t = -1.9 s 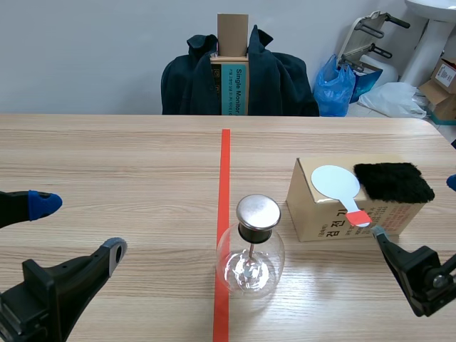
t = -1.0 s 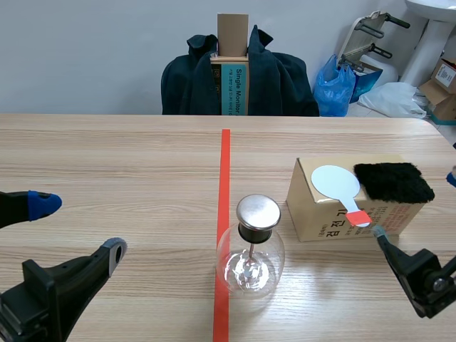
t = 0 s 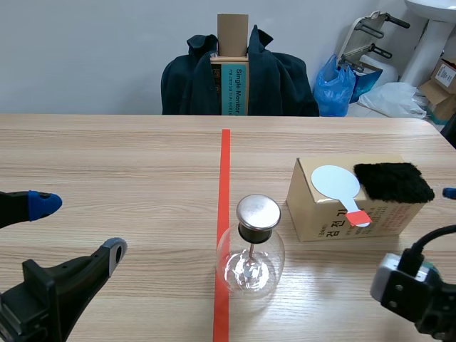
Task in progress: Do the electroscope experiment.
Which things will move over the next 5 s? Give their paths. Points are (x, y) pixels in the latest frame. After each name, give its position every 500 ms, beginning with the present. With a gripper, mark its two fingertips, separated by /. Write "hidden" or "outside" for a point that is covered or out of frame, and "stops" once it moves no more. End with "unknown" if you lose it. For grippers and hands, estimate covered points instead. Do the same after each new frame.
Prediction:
white paddle with red-taped handle: (340, 190) (340, 190) (340, 190) (341, 189) (341, 188) (347, 170) (396, 77) (431, 13) hidden hidden (439, 9)
robot's left gripper: (57, 206)/(116, 240) (57, 205)/(116, 239) (57, 205)/(116, 239) (57, 205)/(116, 239) (57, 205)/(116, 240) (57, 205)/(116, 239) (58, 205)/(117, 240) (57, 210)/(115, 254) (119, 289)/(119, 289) (171, 267)/(171, 267) (195, 272)/(195, 272)
robot's right gripper: (419, 257)/(450, 192) (345, 241)/(362, 186) (333, 245)/(348, 189) (341, 234)/(351, 198) (346, 215)/(347, 212) (354, 194)/(354, 194) (396, 108)/(397, 106) outside outside outside outside

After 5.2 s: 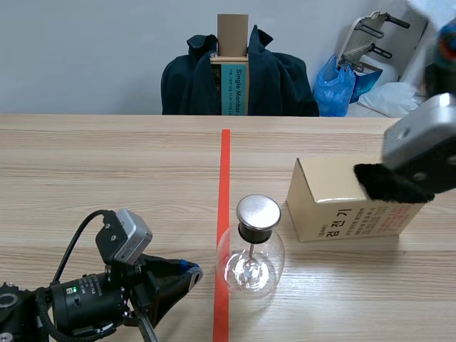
white paddle with red-taped handle: (439, 9) (321, 127) (301, 168) (275, 191) (264, 205) (286, 195) (293, 187) (276, 198) (257, 211) (292, 188) (347, 162)
robot's right gripper: outside (335, 161)/(336, 160) (319, 189)/(320, 188) (300, 217)/(301, 216) (290, 234)/(290, 233) (304, 224)/(304, 223) (330, 205)/(331, 204) (291, 236)/(291, 235) (288, 240)/(289, 239) (314, 212)/(315, 211) (387, 173)/(388, 172)

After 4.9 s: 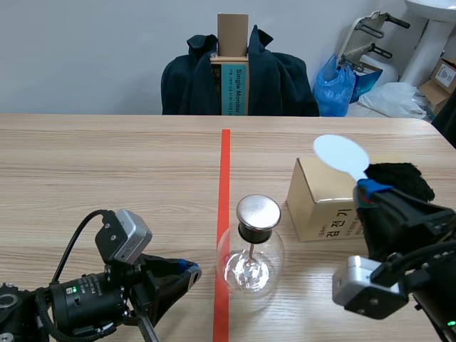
white paddle with red-taped handle: (347, 162) hidden hidden hidden hidden (415, 161) (404, 177) (406, 186) (399, 188) (387, 191) (395, 192)
robot's left gripper: (196, 271)/(196, 271) (196, 271)/(196, 271) (196, 271)/(196, 271) (149, 266)/(149, 266) (81, 228)/(123, 302) stops
robot's right gripper: (361, 186)/(362, 185) outside outside outside outside outside (402, 200)/(403, 199) (421, 202)/(422, 201) (415, 210)/(416, 209) (414, 210)/(415, 209) (401, 214)/(402, 213)

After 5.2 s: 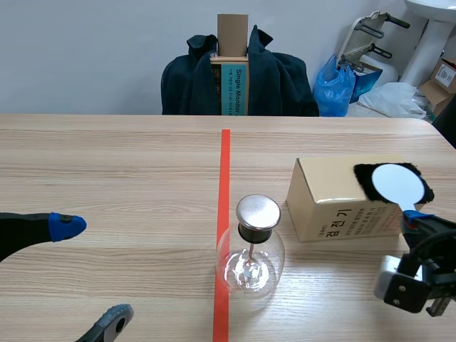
white paddle with red-taped handle: (402, 192) (395, 194) (404, 194) (420, 194) (420, 196) (404, 195) (423, 192) hidden hidden hidden hidden
robot's left gripper: (81, 230)/(122, 304) (81, 230)/(122, 304) (81, 231)/(122, 304) (81, 231)/(122, 304) (80, 231)/(122, 304) (80, 231)/(122, 304) (80, 231)/(122, 304) (80, 231)/(122, 304) (80, 231)/(122, 304) (116, 283)/(123, 296) (186, 274)/(186, 274)
robot's right gripper: (403, 217)/(403, 216) (418, 217)/(419, 216) (397, 220)/(397, 219) (424, 219)/(424, 218) (396, 222)/(396, 221) (408, 220)/(408, 219) (433, 213)/(434, 212) outside outside outside outside

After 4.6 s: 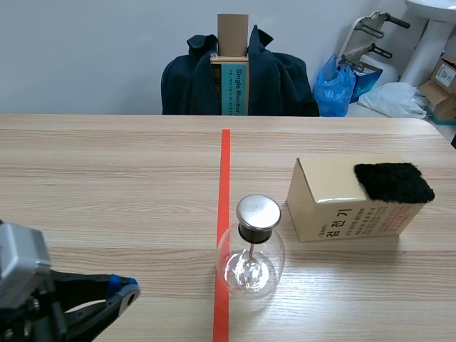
white paddle with red-taped handle: hidden hidden hidden (326, 163) (291, 182) (269, 196) (262, 203) (278, 191) (272, 196) (267, 200) (278, 194)
robot's left gripper: (133, 289)/(133, 289) (189, 270)/(189, 270) (186, 271)/(186, 271) stops
robot's right gripper: outside outside (363, 125)/(364, 124) (348, 188)/(349, 187) (313, 206)/(313, 205) (292, 228)/(292, 227) (288, 233)/(288, 232) (312, 209)/(312, 208) (343, 191)/(344, 190) (303, 217)/(303, 216) (286, 235)/(287, 234)

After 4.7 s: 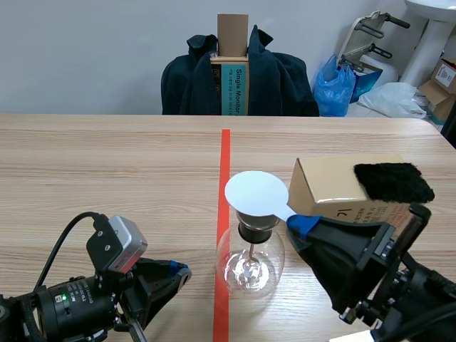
white paddle with red-taped handle: (264, 202) (287, 189) (310, 176) (302, 179) (289, 185) (282, 189) (275, 194) (276, 195) (301, 182) (328, 172) (303, 184)
robot's right gripper: (292, 228)/(292, 227) (286, 235)/(287, 234) (322, 202)/(323, 201) (342, 192)/(342, 191) (306, 214)/(307, 213) (299, 221)/(299, 220) (298, 221)/(298, 220) (297, 223)/(297, 222) (324, 202)/(324, 201) (341, 194)/(341, 192) (304, 215)/(305, 214)

